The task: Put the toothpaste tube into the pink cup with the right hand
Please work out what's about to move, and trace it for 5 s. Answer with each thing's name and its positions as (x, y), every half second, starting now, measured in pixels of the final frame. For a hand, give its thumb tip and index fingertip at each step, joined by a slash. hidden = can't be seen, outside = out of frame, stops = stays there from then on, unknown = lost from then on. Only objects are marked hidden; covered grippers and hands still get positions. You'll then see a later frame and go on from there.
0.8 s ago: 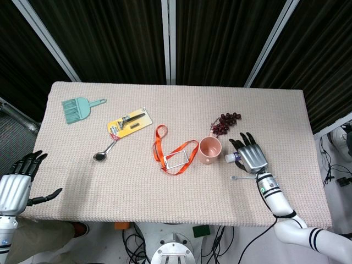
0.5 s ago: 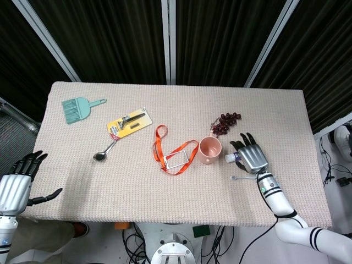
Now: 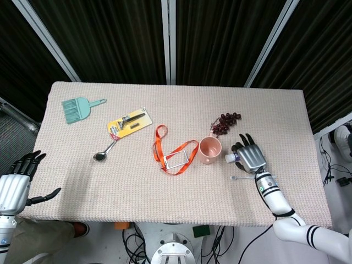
purple toothpaste tube with white cap: (240, 156) (249, 150) (250, 143) (221, 134) (214, 141) (209, 146) (207, 148) (206, 149) stops
right robot hand: (236, 161)/(233, 150) (244, 154)/(244, 143) (245, 146)/(248, 135) (217, 138)/(222, 125) (213, 147)/(215, 133) (210, 152)/(211, 137) (207, 154)/(209, 139) (204, 155)/(208, 141) (206, 155)/(208, 138) (225, 156)/(227, 136) (249, 162)/(252, 142)

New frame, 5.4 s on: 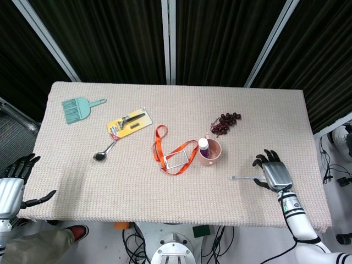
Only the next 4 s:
light gray toothbrush: (254, 178) (254, 178) (254, 178) (254, 177) (256, 167) (240, 150) (213, 145) (211, 151) (206, 157)
right robot hand: (254, 179)/(254, 166) (250, 181)/(250, 170) (248, 180)/(248, 173) (248, 178)/(249, 174) (249, 167)/(250, 163) (233, 149)/(235, 145) (210, 145)/(213, 131) (215, 153)/(223, 121) (244, 159)/(259, 124)

